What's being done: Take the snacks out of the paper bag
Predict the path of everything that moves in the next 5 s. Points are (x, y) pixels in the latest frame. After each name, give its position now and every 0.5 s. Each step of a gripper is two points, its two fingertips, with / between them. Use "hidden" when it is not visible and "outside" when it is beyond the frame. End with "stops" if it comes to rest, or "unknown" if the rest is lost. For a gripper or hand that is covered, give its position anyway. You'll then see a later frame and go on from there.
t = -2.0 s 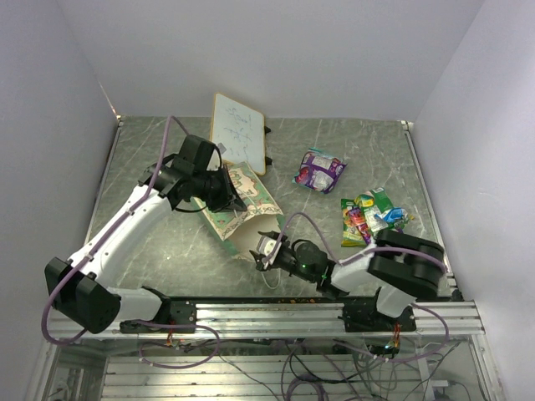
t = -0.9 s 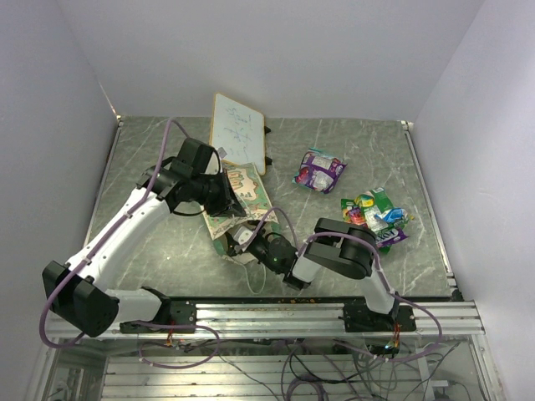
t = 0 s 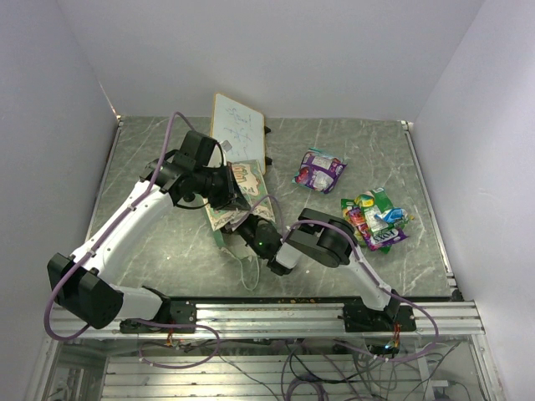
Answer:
green paper bag: (238, 206) (239, 207) (238, 207) (235, 208) (231, 209) (223, 213) (216, 221) (219, 225) (217, 224) (212, 220) (203, 221)
robot's left gripper: (249, 207)/(249, 207) (249, 206)/(249, 206) (249, 202)/(249, 202) (252, 193)/(252, 193) (256, 194)/(256, 194) (257, 196)/(257, 196) (245, 211)/(245, 211) (241, 221)/(241, 221) (245, 218)/(245, 218) (248, 212)/(248, 212) (249, 211)/(249, 211)
robot's right gripper: (223, 210)/(234, 199) (229, 208)/(230, 207) (241, 231)/(242, 230) (235, 220)/(242, 207) (235, 226)/(237, 210) (224, 214)/(224, 206) (237, 211)/(237, 210) (238, 241)/(239, 233) (218, 228)/(226, 216) (208, 226)/(220, 208) (197, 222)/(209, 202)

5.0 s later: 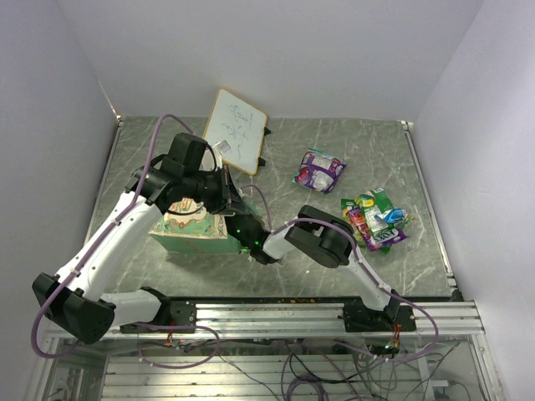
green paper bag: (203, 221) (204, 222) (207, 224) (210, 225) (226, 213) (274, 194) (277, 219) (271, 219) (279, 220) stops
red snack packet: hidden hidden hidden (249, 223) (294, 183) (318, 153) (317, 146) (321, 147) (352, 131) (348, 120) (332, 149)
robot's left gripper: (249, 211)/(249, 211) (243, 215)/(243, 215) (234, 218)/(234, 218) (236, 210)/(236, 210) (254, 180)/(254, 180) (251, 164)/(251, 164) (238, 203)/(238, 203) (227, 203)/(249, 194) (214, 204)/(240, 195) (210, 197)/(237, 189) (203, 180)/(231, 173)
robot's right gripper: (198, 225)/(210, 205) (206, 214)/(207, 212) (233, 228)/(233, 227) (258, 224)/(259, 224) (299, 185)/(300, 185) (325, 153)/(326, 152) (323, 148)/(324, 148) (328, 148)/(330, 148) (360, 125)/(361, 125) (356, 116)/(357, 116) (337, 144)/(338, 145)

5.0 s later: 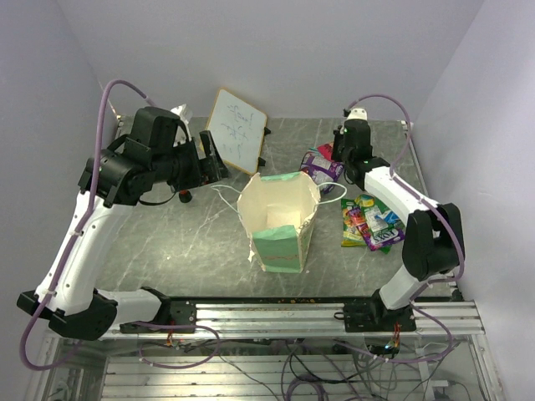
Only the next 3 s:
red snack packet: (330, 153) (323, 157) (320, 165) stops
robot's left gripper: (203, 181)/(229, 174) (194, 176)/(222, 168) (196, 174)/(223, 166) (194, 176)/(222, 169) (207, 163)/(234, 155) (151, 139)/(179, 129) (117, 147)/(143, 134)
robot's right gripper: (335, 147)/(336, 147) (328, 152)/(329, 152) (325, 163)/(328, 163) (319, 163)/(342, 164) (337, 147)/(368, 153) (408, 147)/(442, 149) (404, 139)/(436, 148)

